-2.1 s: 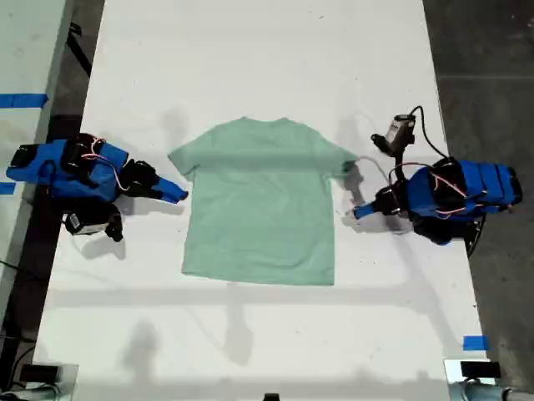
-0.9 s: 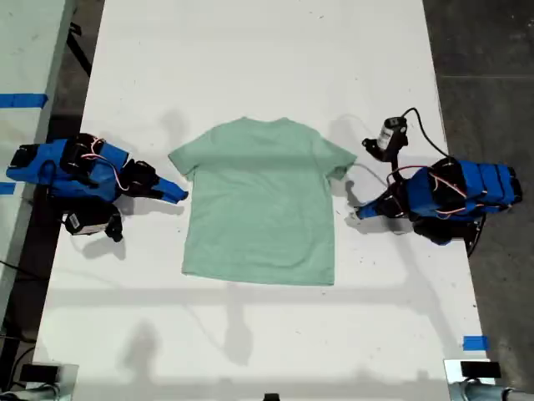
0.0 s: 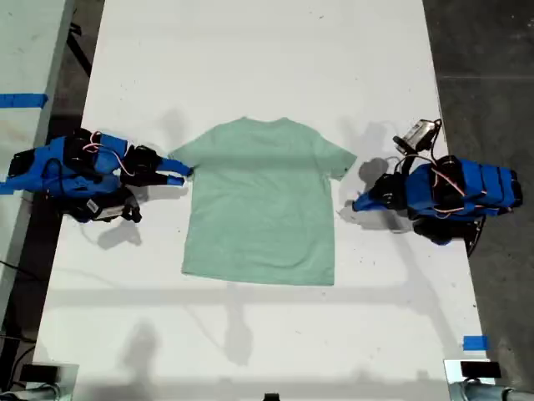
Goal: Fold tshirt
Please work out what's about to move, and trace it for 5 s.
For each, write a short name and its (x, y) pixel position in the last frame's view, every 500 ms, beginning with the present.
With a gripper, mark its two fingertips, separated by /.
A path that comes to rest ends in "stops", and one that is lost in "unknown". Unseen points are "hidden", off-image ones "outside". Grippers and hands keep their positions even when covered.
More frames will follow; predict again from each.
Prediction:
mint green t-shirt: (260, 200) (260, 200) (260, 200) (260, 200) (260, 200) (260, 200) (260, 200) (275, 194) (278, 193) (275, 195) (275, 195)
robot's left gripper: (182, 184)/(187, 179) (186, 187)/(188, 183) (174, 158)/(174, 158) (160, 118)/(161, 118) (165, 122)/(166, 122) (177, 132)/(183, 132) (182, 136)/(189, 135) stops
robot's right gripper: (358, 207)/(357, 206) (360, 191)/(360, 190) (372, 168)/(372, 168) (377, 139)/(376, 138) (376, 139)/(367, 140) (369, 148)/(351, 152) (361, 153)/(343, 159) (361, 148)/(360, 149) (352, 127)/(351, 127) (291, 155)/(290, 155) (301, 151)/(284, 157)

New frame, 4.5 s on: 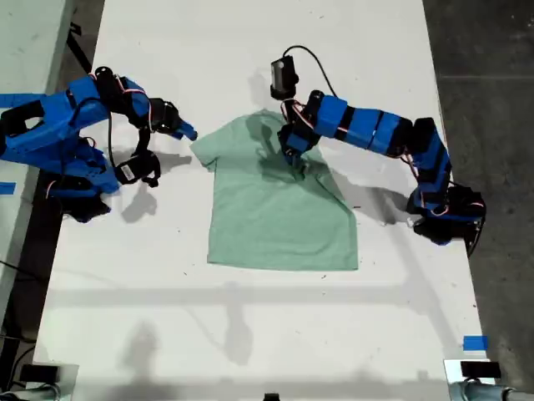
mint green t-shirt: (275, 195) (275, 195) (275, 195) (275, 195) (273, 195) (268, 194) (263, 192) stops
robot's left gripper: (182, 135)/(189, 135) (182, 135)/(191, 135) (185, 126)/(201, 127) (194, 140)/(209, 141) (195, 143)/(197, 144) (185, 119)/(186, 119) (249, 134)/(249, 134) (253, 134)/(275, 138) (223, 151)/(244, 157) (200, 182)/(220, 185) (200, 185)/(220, 189)
robot's right gripper: (291, 155)/(290, 155) (301, 151)/(284, 157) (337, 137)/(324, 142) (349, 147)/(336, 151) (356, 152)/(343, 156) (359, 156)/(347, 160) (363, 158)/(350, 162) (367, 162)/(354, 165) (363, 177)/(347, 184) (356, 194)/(340, 202) (347, 205)/(331, 212)

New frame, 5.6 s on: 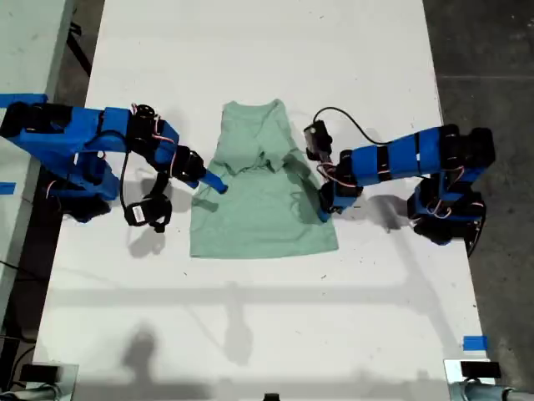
mint green t-shirt: (262, 192) (264, 191) (264, 191) (269, 192) (271, 192) (263, 190) (263, 190) (263, 190) (263, 190) (260, 191) (247, 195)
robot's left gripper: (197, 186)/(217, 190) (196, 184)/(215, 187) (196, 183)/(215, 187) (195, 184)/(214, 187) (195, 183)/(214, 186) (195, 182)/(214, 185) (194, 183)/(213, 186) (191, 207)/(209, 210) (200, 221)/(216, 225) (217, 234)/(223, 235) (187, 225)/(187, 225)
robot's right gripper: (341, 209)/(331, 214) (352, 203)/(343, 208) (343, 202)/(333, 207) (344, 204)/(340, 205) (340, 201)/(339, 202) (301, 214)/(301, 215) (310, 209)/(282, 223) (333, 190)/(305, 202) (335, 191)/(308, 203) (340, 201)/(313, 214) (348, 203)/(322, 215)

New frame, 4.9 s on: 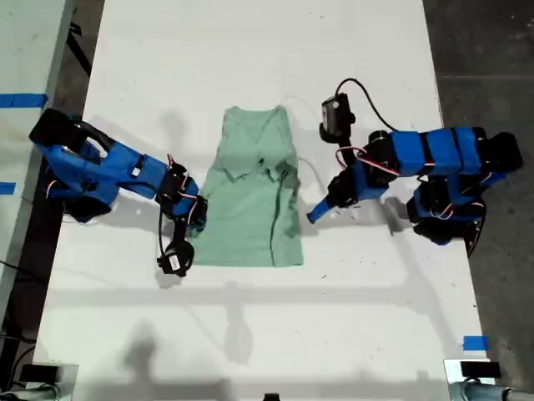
mint green t-shirt: (249, 195) (239, 195) (244, 192) (244, 192) (244, 192) (244, 192) (244, 192) (244, 198) (240, 214) (239, 219) (239, 202)
robot's left gripper: (197, 230)/(198, 230) (200, 222)/(200, 222) (226, 228)/(244, 233) (201, 213)/(227, 219) (177, 222)/(194, 224) (189, 236)/(204, 239) (197, 244)/(208, 248) (206, 260)/(207, 261) (212, 293)/(212, 293) (218, 275)/(218, 276) (224, 195)/(224, 195)
robot's right gripper: (346, 203)/(320, 216) (348, 204)/(323, 215) (346, 206)/(321, 216) (347, 212)/(321, 223) (316, 227)/(286, 240) (298, 238)/(268, 250) (292, 249)/(265, 260) (280, 256)/(276, 257) (289, 277)/(288, 277) (282, 253)/(281, 254) (273, 201)/(272, 201)

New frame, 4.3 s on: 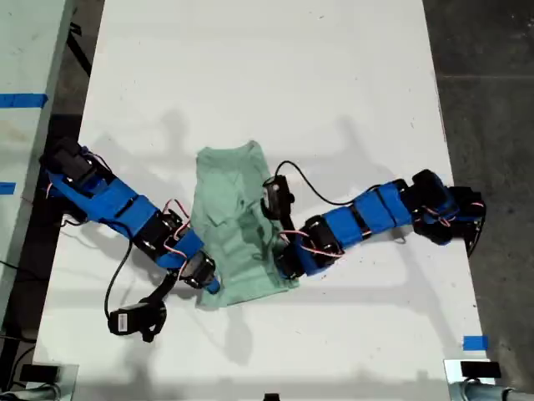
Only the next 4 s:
mint green t-shirt: (239, 226) (239, 209) (239, 192) (239, 178) stops
robot's left gripper: (212, 294)/(212, 295) (226, 222)/(226, 222) (214, 162)/(214, 162) (199, 140)/(230, 138) (182, 121)/(196, 116) (198, 180)/(201, 180) (192, 209)/(194, 208) (176, 207)/(179, 206) (176, 207)/(180, 205)
robot's right gripper: (287, 273)/(286, 274) (274, 219)/(273, 220) (269, 173)/(268, 173) (278, 142)/(255, 146) (342, 125)/(325, 127) (372, 187)/(372, 187) (365, 215)/(365, 215) stops

